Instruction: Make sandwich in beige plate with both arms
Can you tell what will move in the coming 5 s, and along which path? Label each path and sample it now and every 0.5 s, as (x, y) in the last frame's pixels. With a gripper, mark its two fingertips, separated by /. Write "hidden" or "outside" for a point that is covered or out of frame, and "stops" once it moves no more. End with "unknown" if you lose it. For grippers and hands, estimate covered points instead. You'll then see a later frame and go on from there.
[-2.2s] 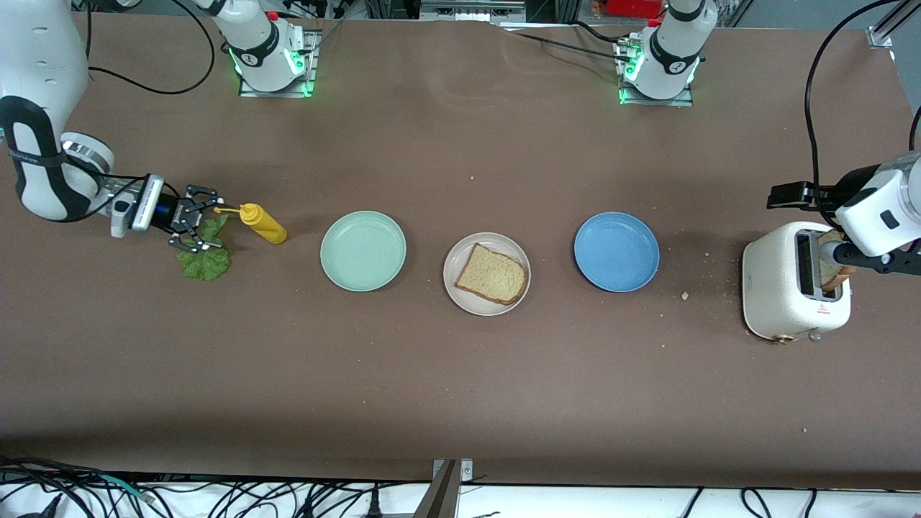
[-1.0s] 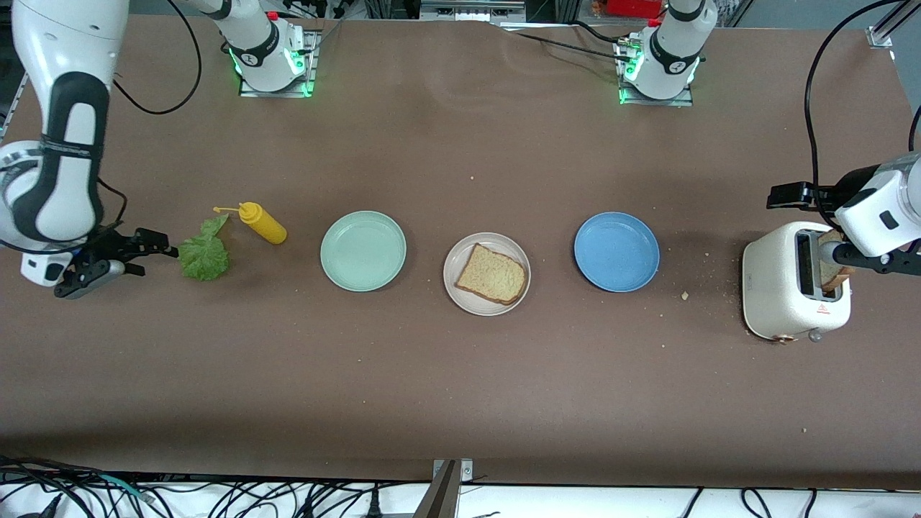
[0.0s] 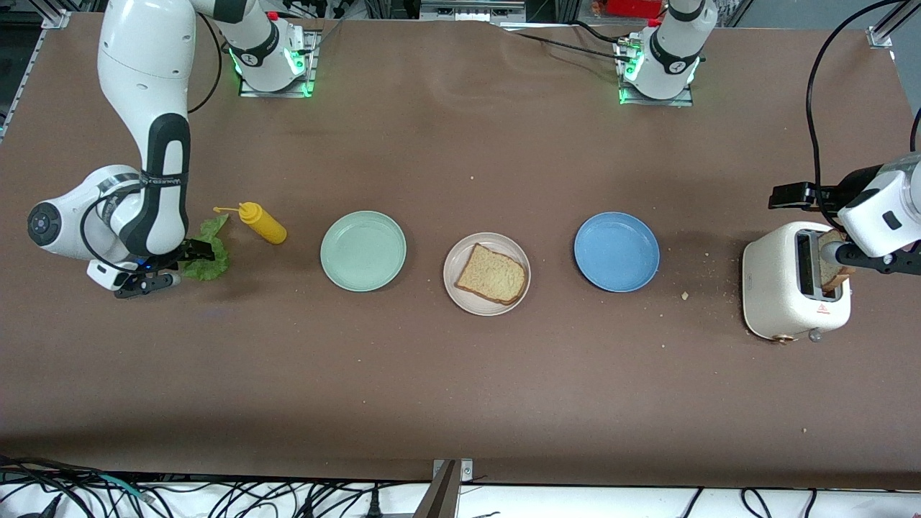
green lettuce leaf: (204, 253) (208, 251) (209, 249) (182, 253) (132, 244) (177, 243) (276, 264) (376, 281) (459, 284) (486, 279) (485, 280)
robot's right gripper: (178, 265)/(212, 256) (190, 263)/(205, 259) (196, 262)/(199, 262) (166, 268)/(167, 268) (115, 259)/(117, 259) (148, 253)/(150, 253) (252, 270)/(253, 271) (355, 286)/(356, 288) (435, 280)/(436, 282) (466, 269)/(467, 271) (465, 271)/(466, 273)

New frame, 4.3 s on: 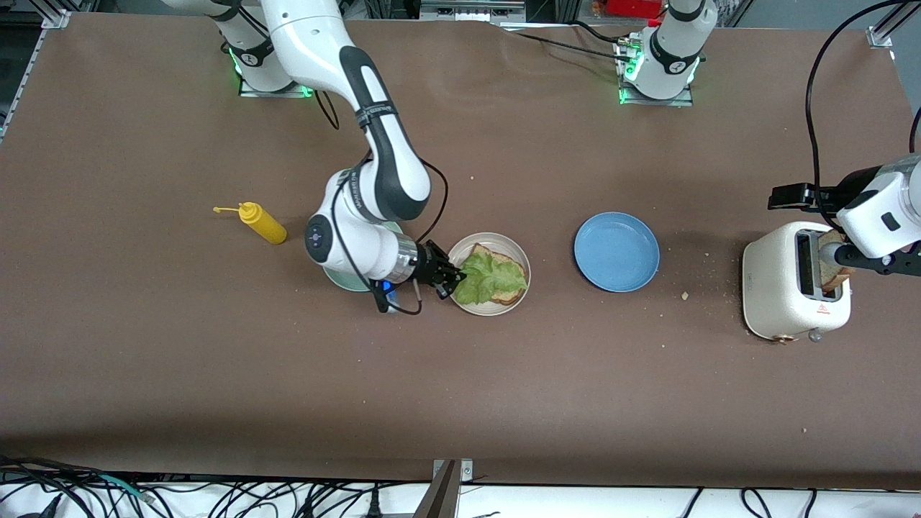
bread slice with dark crust: (836, 259) (836, 259) (836, 259) (836, 259) (836, 259) (836, 259) (836, 259) (837, 253) (838, 234) (758, 227) (644, 233)
robot's left gripper: (772, 202)/(827, 210) (772, 202)/(827, 210) (778, 203)/(834, 210) (802, 212)/(859, 217) (827, 209)/(879, 217) (823, 234)/(873, 239) (828, 243)/(868, 249) (842, 244)/(848, 245) (865, 222)/(871, 224) (773, 210)/(777, 213) (650, 221)/(652, 224)
robot's right gripper: (461, 273)/(462, 275) (465, 270)/(466, 271) (463, 268)/(467, 276) (432, 265)/(449, 295) (322, 251)/(353, 277) (260, 242)/(293, 264) (228, 252)/(260, 274) (207, 260)/(235, 282) (191, 252)/(227, 268) (117, 246)/(163, 252) (91, 228)/(144, 232)

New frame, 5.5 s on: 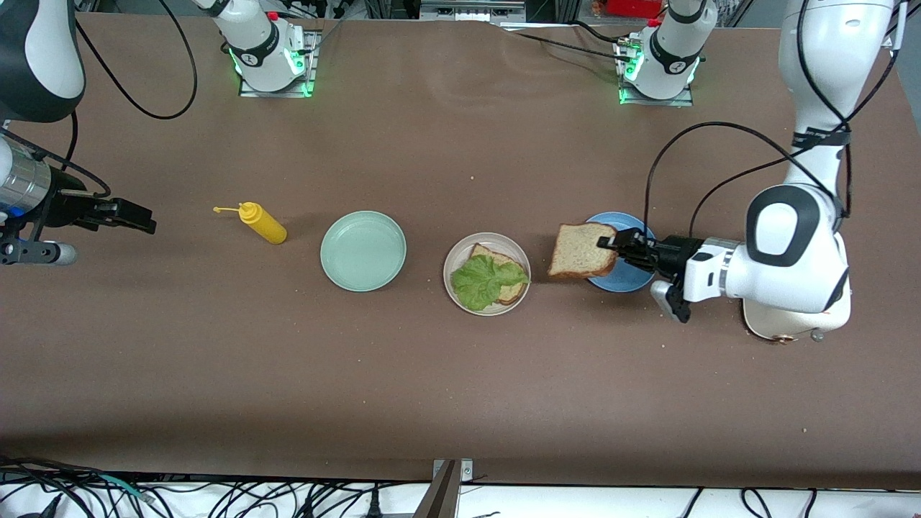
bread slice with dark crust: (583, 250) (535, 254) (497, 256) (485, 258) (486, 262) stops
robot's left gripper: (598, 241)/(600, 244) (551, 248)/(553, 251) (507, 246)/(509, 249) (496, 251)/(500, 254) (502, 258)/(518, 271) (555, 289)/(578, 304) (635, 303)/(665, 316) (700, 305)/(737, 317) (719, 302)/(756, 313) (761, 286)/(804, 296) (778, 252)/(826, 262)

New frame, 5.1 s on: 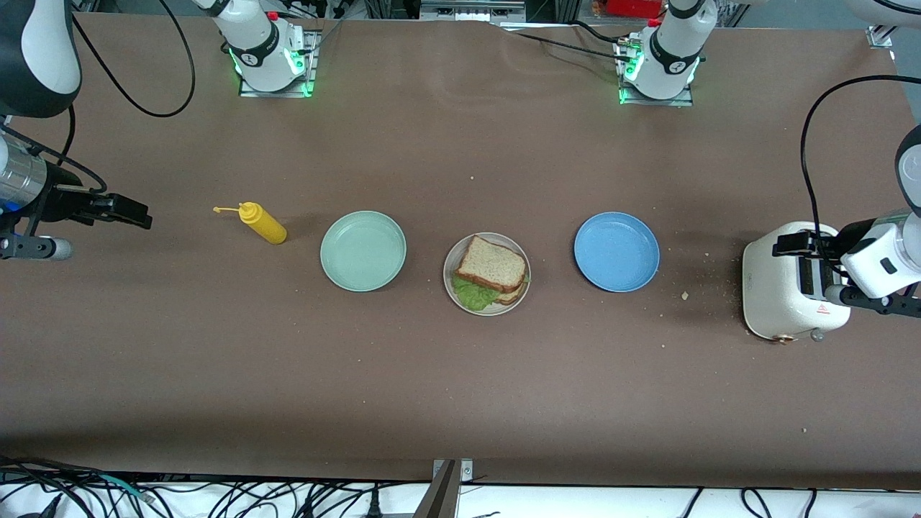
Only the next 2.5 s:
robot's left gripper: (776, 250)/(825, 259) (766, 220)/(822, 225) (789, 149)/(846, 153) (781, 147)/(841, 152) (782, 151)/(842, 155) (780, 155)/(839, 159)

